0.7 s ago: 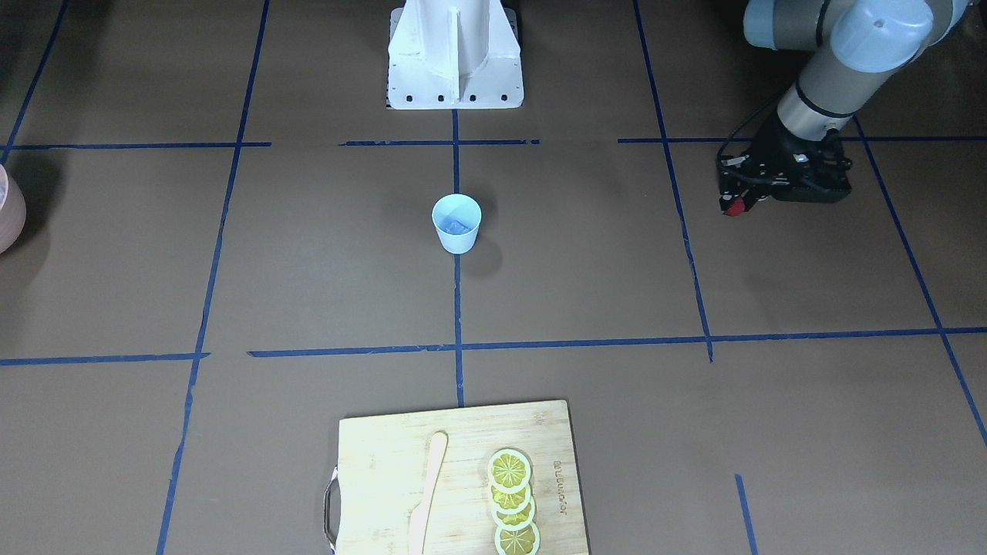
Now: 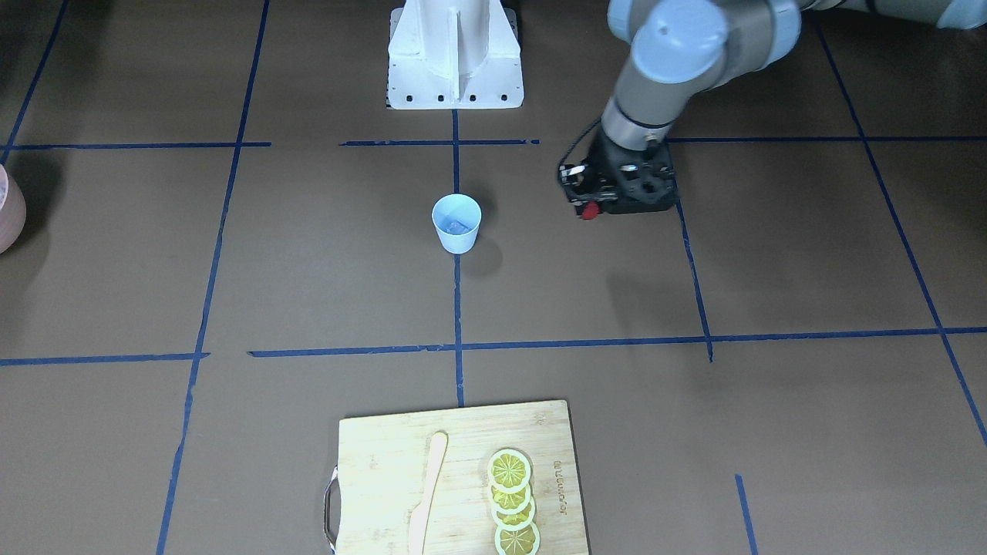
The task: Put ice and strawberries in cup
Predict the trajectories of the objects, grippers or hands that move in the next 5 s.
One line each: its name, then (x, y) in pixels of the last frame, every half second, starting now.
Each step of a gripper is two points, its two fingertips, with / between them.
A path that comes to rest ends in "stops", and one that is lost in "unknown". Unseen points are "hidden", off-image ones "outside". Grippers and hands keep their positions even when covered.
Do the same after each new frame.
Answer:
red strawberry: (589, 210) (537, 207) (485, 204) (455, 210) (452, 220) stops
robot's left gripper: (607, 208)/(589, 209) (535, 211)/(517, 213) (482, 202)/(464, 205) (466, 198)/(447, 201) (477, 193)/(432, 200) (518, 198)/(465, 202) (673, 217)/(615, 210) (897, 231)/(832, 214) outside outside outside

